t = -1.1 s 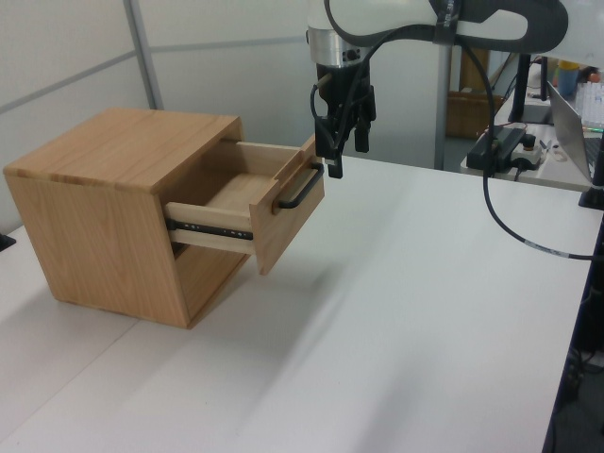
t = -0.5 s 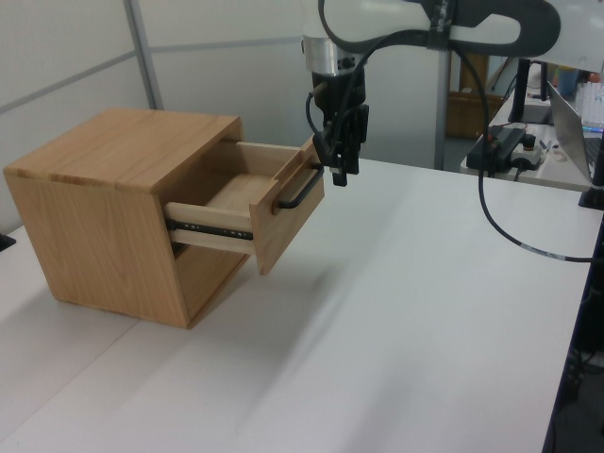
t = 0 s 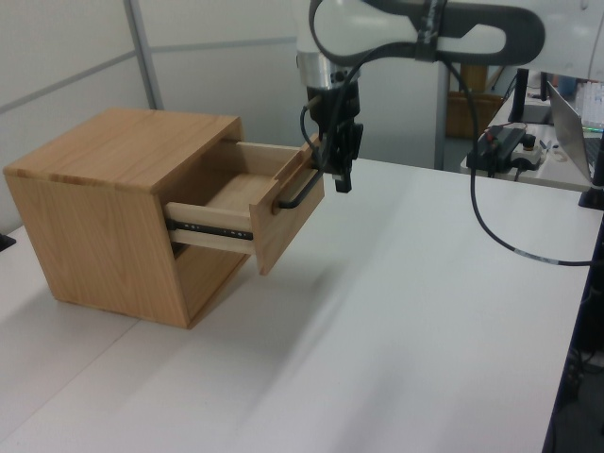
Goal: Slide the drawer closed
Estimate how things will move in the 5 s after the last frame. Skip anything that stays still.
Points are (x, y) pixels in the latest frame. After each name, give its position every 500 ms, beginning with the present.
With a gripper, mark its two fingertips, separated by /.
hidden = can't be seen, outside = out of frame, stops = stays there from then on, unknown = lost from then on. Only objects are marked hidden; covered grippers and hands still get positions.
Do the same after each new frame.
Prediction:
wooden drawer with black handle: (251, 200) (251, 200) (233, 196) (203, 189) (195, 187) stops
gripper: (343, 192)/(343, 192) (304, 220)/(303, 220) (276, 214)/(276, 215) (212, 215)/(211, 215) (199, 212)/(199, 212) (245, 203)/(245, 204) (310, 182)/(310, 182) (336, 175)/(326, 185) (343, 163)/(320, 185) (344, 161)/(321, 183) (349, 157)/(325, 179)

